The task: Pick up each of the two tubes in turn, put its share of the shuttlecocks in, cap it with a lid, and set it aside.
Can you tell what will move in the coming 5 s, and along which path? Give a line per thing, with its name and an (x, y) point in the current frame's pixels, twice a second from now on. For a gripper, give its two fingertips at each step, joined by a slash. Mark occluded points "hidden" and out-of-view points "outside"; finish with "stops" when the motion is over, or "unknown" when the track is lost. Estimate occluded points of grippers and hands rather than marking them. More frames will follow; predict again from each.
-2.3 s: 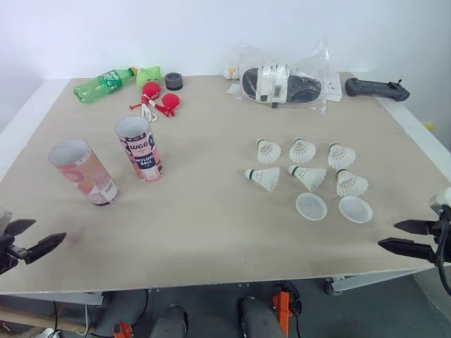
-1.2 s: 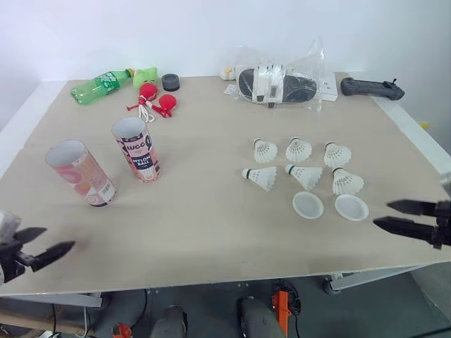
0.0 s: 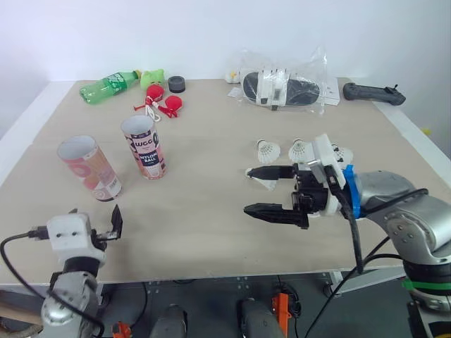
pink and orange tube: (85, 173) (85, 173) (85, 173) (84, 170) (107, 178) (144, 182) (173, 181) (179, 185) (179, 194) (180, 199) (182, 198)
left gripper: (76, 208)/(117, 204) (77, 193)/(115, 189) (80, 186)/(116, 182) (82, 181)/(115, 177) (103, 189)/(126, 199) (133, 193)/(148, 216) (158, 192)/(166, 215) (163, 195)/(170, 218) (163, 203)/(170, 226) (164, 209)/(170, 232) (165, 208)/(171, 231)
right gripper: (247, 173)/(243, 209) (243, 166)/(237, 202) (242, 163)/(235, 198) (242, 162)/(234, 196) (251, 161)/(243, 195) (262, 163)/(256, 196) (272, 170)/(257, 196) (277, 174)/(256, 194) (277, 175)/(255, 195) (272, 176)/(250, 193) (269, 177)/(254, 186)

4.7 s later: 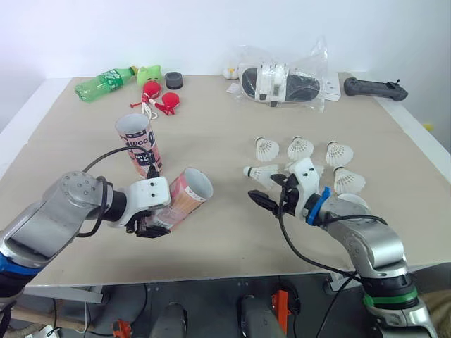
white shuttlecock: (264, 177) (261, 173) (241, 177) (220, 180) (203, 185) hidden hidden hidden hidden hidden hidden
white shuttlecock: (267, 151) (267, 151) (267, 151) (267, 151) (267, 151) (267, 151) (267, 151) hidden hidden (235, 115) (221, 143)
right gripper: (270, 177)/(247, 192) (268, 177)/(259, 182) (250, 179)/(243, 186) (232, 182)/(228, 189) (214, 183)/(214, 194) (231, 171)/(225, 182) (262, 155)/(244, 162) (270, 148)/(247, 153) (270, 149)/(261, 153) (248, 129)/(242, 133) (230, 146)/(228, 157)

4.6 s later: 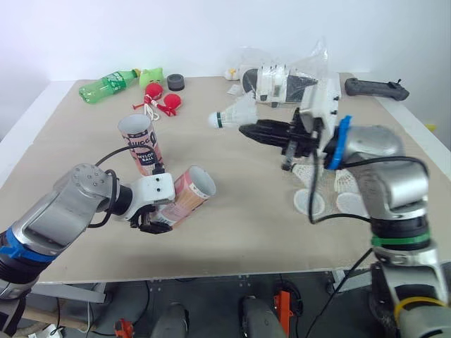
pink and orange tube: (183, 197) (184, 197) (185, 196) (185, 196) (185, 196) (185, 196) (185, 196) (185, 196) (185, 196) (187, 195) (194, 194)
white shuttlecock: (235, 115) (217, 150) (199, 185) hidden hidden hidden hidden hidden hidden hidden hidden
white shuttlecock: (308, 176) hidden hidden hidden (308, 176) (308, 176) (302, 170) (278, 162) (239, 168) (215, 173) (214, 177)
left gripper: (166, 206)/(173, 229) (167, 206)/(174, 229) (167, 206)/(174, 228) (167, 206)/(174, 228) (167, 206)/(174, 228) (167, 206)/(174, 228) (168, 206)/(175, 228) (168, 206)/(175, 228) (168, 206)/(175, 228) (171, 205)/(178, 228) (177, 204)/(184, 227)
right gripper: (243, 125)/(238, 129) (226, 151)/(226, 164) (209, 178)/(214, 200) (258, 177)/(248, 193) (307, 176)/(283, 186) (319, 177)/(294, 184) (304, 172)/(290, 176) (281, 168)/(275, 171) (246, 172)/(242, 177) (227, 170)/(224, 178) (229, 162)/(228, 172)

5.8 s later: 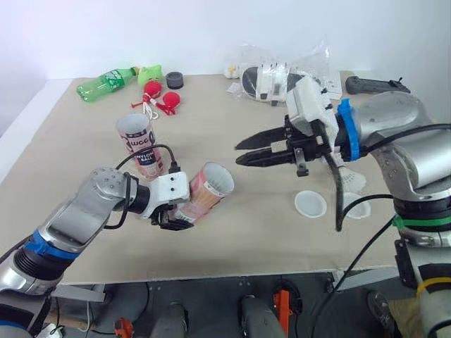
pink and orange tube: (204, 193) (202, 193) (204, 190) (214, 173) (225, 156) (227, 155) (223, 166) (220, 176) (218, 179) stops
white shuttlecock: (213, 183) hidden hidden hidden (230, 134) (227, 141) (224, 152) (220, 163) (218, 167) stops
round white plastic lid: (311, 206) (311, 206) (311, 206) (311, 206) (311, 206) (310, 205) (308, 203) (306, 202) (303, 200) (299, 199) (248, 164)
left gripper: (186, 203)/(195, 225) (186, 202)/(194, 225) (188, 199)/(197, 221) (203, 185)/(215, 206) (218, 172)/(233, 191) (222, 171)/(239, 189) (219, 178)/(237, 196) (216, 186)/(234, 203) (214, 188)/(232, 205) stops
right gripper: (234, 148)/(235, 161) (219, 167)/(220, 176) (213, 180)/(214, 188) (240, 166)/(239, 186) (267, 153)/(264, 185) (284, 155)/(281, 189) (294, 166)/(293, 197) (303, 177)/(305, 204) (303, 184)/(303, 198) (297, 185)/(296, 190) (247, 148)/(245, 155)

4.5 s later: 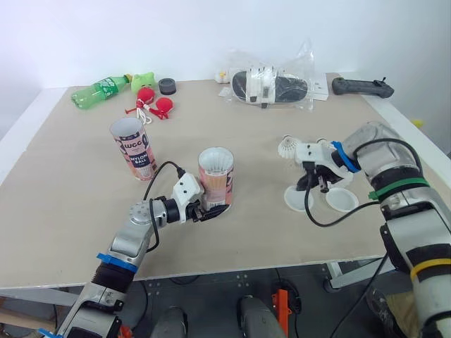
round white plastic lid: (299, 199) (248, 164) (214, 147) (221, 158) (222, 159) (224, 160) stops
right gripper: (297, 185)/(296, 190) (247, 148)/(245, 155) (213, 130)/(211, 137) (220, 142)/(218, 149) (220, 144)/(220, 151) (220, 144)/(220, 152) (220, 144)/(220, 152) (219, 143)/(219, 151) (217, 141)/(218, 149) stops

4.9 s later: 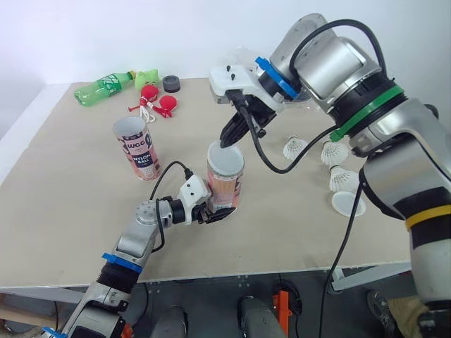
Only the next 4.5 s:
round white plastic lid: (225, 158) (227, 160) (228, 162) (227, 163) (227, 163) (228, 164) (227, 164) (227, 166) (228, 169) (225, 173)
left gripper: (219, 191)/(236, 208) (220, 191)/(236, 208) (220, 192)/(237, 208) (220, 192)/(237, 208) (220, 192)/(237, 208) (220, 192)/(237, 208) (220, 192)/(237, 209) (220, 192)/(237, 209) (217, 193)/(237, 215) (212, 195)/(235, 221)
right gripper: (220, 140)/(221, 147) (222, 143)/(223, 151) (223, 146)/(225, 154) (221, 147)/(225, 156) (213, 130)/(223, 154) (212, 135)/(220, 156) (216, 158)/(219, 164) (219, 165)/(222, 171) (207, 153)/(214, 168) (226, 134)/(237, 161)

